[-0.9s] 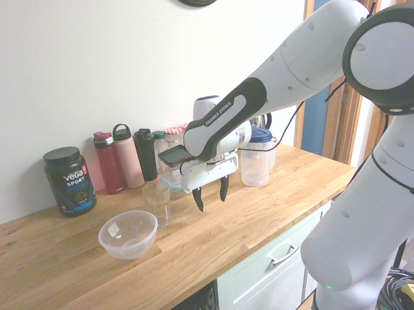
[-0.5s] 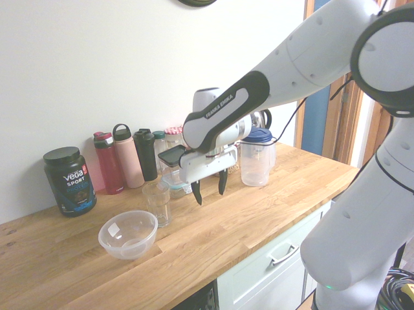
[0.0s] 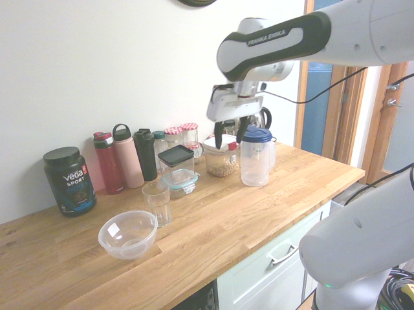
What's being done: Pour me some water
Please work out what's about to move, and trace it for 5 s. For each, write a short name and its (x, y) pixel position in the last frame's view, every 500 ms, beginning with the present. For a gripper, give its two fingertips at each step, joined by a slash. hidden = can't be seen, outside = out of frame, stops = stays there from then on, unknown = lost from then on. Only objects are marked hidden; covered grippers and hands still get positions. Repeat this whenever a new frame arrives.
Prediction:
clear pitcher with blue lid: (257, 156) (257, 156) (257, 156) (257, 156) (255, 156) (254, 155) (251, 139) (215, 147) (201, 160) (196, 171) (193, 174)
robot gripper: (218, 149)/(238, 143) (252, 138)/(269, 135) (263, 147)/(279, 142) (261, 151)/(276, 146) (260, 154)/(272, 148) (261, 154)/(267, 151) (262, 135)/(267, 133) (228, 138)/(232, 135) (211, 146)/(214, 142) (202, 154)/(204, 151) (195, 158)/(197, 155)

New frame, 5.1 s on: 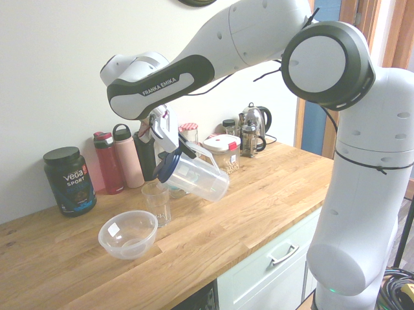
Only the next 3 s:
clear pitcher with blue lid: (192, 174) (199, 153) (221, 148) (244, 144) (260, 143) (258, 150) (256, 158)
robot gripper: (193, 158)/(196, 155) (206, 135)/(208, 131) (229, 134)/(232, 131) (253, 136)/(258, 133) (270, 139)/(276, 137) (268, 146)/(275, 142) (266, 153)/(274, 148)

